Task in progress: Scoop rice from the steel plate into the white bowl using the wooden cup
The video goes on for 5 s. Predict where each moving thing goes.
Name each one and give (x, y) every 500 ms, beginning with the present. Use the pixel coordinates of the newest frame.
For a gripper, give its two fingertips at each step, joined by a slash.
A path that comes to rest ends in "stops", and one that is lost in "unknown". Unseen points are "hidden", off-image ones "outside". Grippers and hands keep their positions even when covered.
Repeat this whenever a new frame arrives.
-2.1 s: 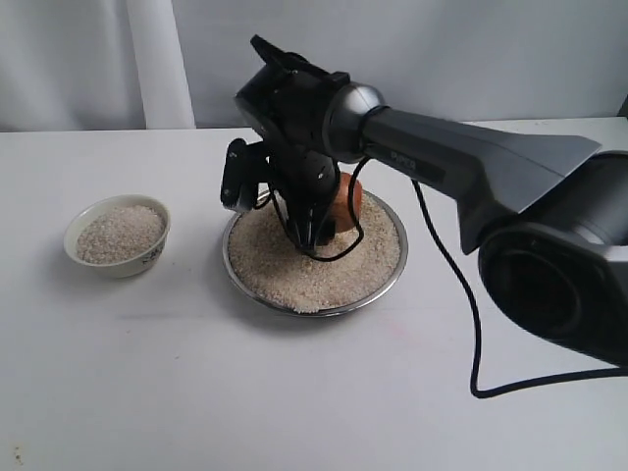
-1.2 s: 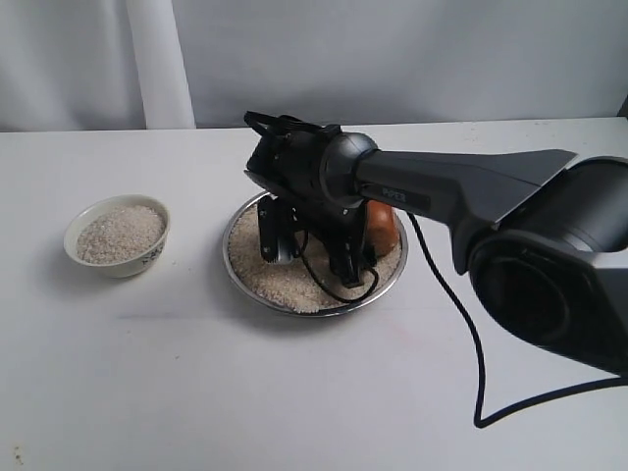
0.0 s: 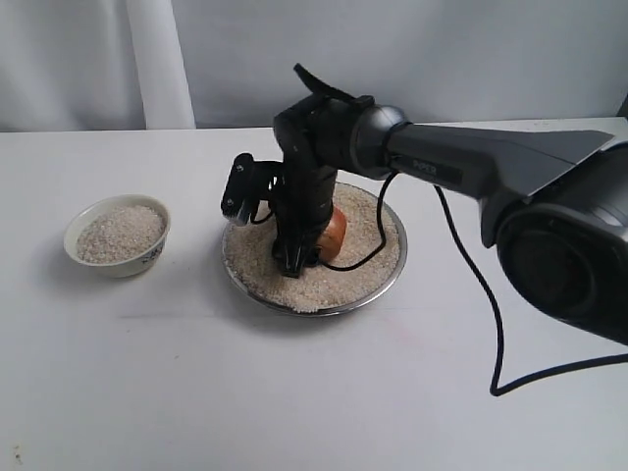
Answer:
wooden cup: (317, 232) (321, 235) (331, 230) (299, 194) (239, 149) (163, 167) (143, 184) (148, 174) (152, 170) (147, 162) (127, 150)
robot's right gripper: (296, 275)/(305, 226) (295, 269)/(313, 226) (297, 260)/(321, 223) (284, 225)/(310, 189) (195, 159)/(230, 112) (132, 189)/(148, 130) (144, 212)/(137, 153) (141, 202)/(121, 144) (153, 205)/(121, 153) (155, 186)/(109, 143) (135, 174)/(78, 138)

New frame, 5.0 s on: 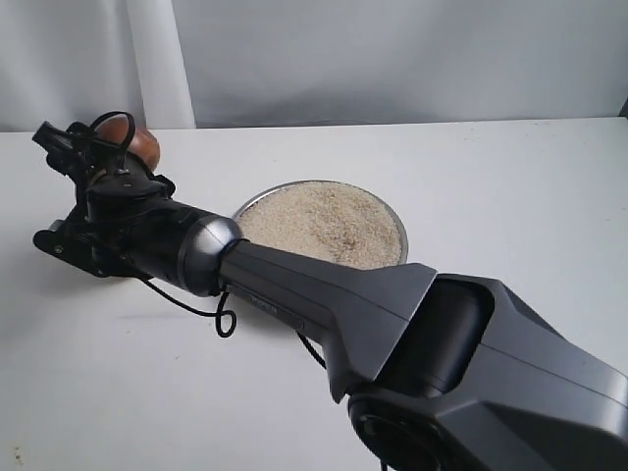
wooden cup: (127, 150) (124, 170) (194, 153) (268, 153) (313, 182) (357, 211) (329, 212) (316, 220) (321, 228) (326, 231) (316, 222)
robot's right gripper: (135, 174)/(78, 138) (117, 197)/(75, 147) (160, 168)/(167, 103) (272, 182)/(284, 127) (334, 230)/(329, 179) (353, 246)/(346, 197) (319, 251)/(315, 202) (301, 259)/(303, 210) (289, 262)/(302, 220) (294, 262)/(309, 223) (286, 235)/(302, 195)

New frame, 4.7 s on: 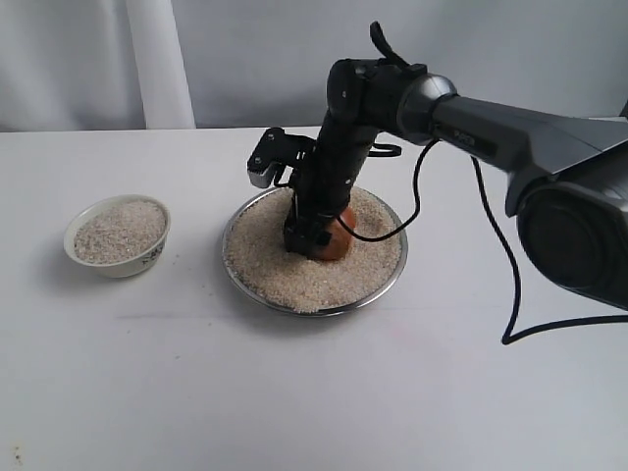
wooden cup: (326, 233) (310, 214) (293, 196) (292, 197) (286, 194) (240, 189) (193, 184) (176, 172) (161, 178) (144, 180) (129, 155)
robot's right gripper: (295, 258)/(309, 218) (275, 226)/(293, 187) (254, 218)/(273, 180) (253, 219)/(273, 181) (244, 214)/(264, 178) (202, 220)/(226, 166) (127, 210)/(150, 154) (145, 187)/(156, 128) (145, 202)/(138, 142) (145, 202)/(123, 145) (120, 183)/(86, 128)

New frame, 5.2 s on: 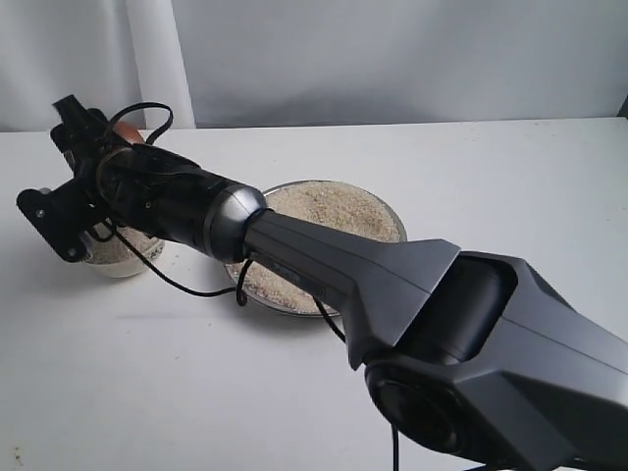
wooden cup: (119, 154) (115, 153) (109, 151) (109, 148) (114, 146) (137, 95) (205, 36) (316, 75) (406, 121) (480, 170) (510, 199)
robot's right gripper: (111, 186)/(73, 133) (108, 189)/(62, 143) (106, 174)/(51, 135) (103, 168)/(46, 130) (120, 169)/(60, 136) (98, 131)/(91, 62) (166, 31)/outside (226, 88)/(261, 27) (367, 165)/(413, 126) (426, 168)/(487, 138) (471, 173)/(545, 153)

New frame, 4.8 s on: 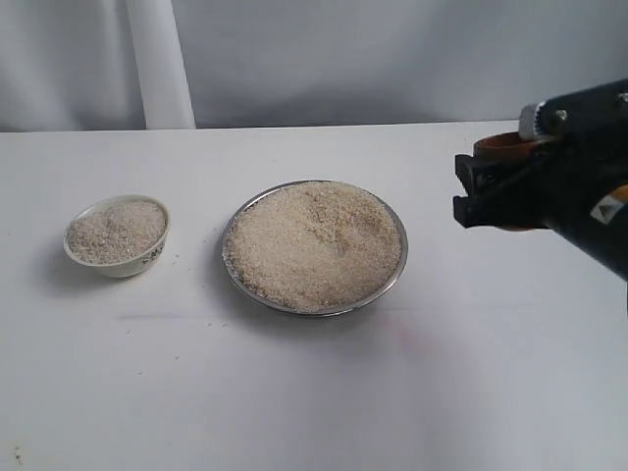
wooden cup: (516, 183) (501, 224) (484, 252) (461, 258) (469, 258) stops
robot's right gripper: (459, 164)/(530, 144) (457, 207)/(525, 184) (427, 248)/(484, 224) (419, 247)/(473, 225) (421, 246)/(475, 224) (416, 244)/(482, 217) (443, 182)/(524, 153) (522, 115)/(558, 105) outside outside outside

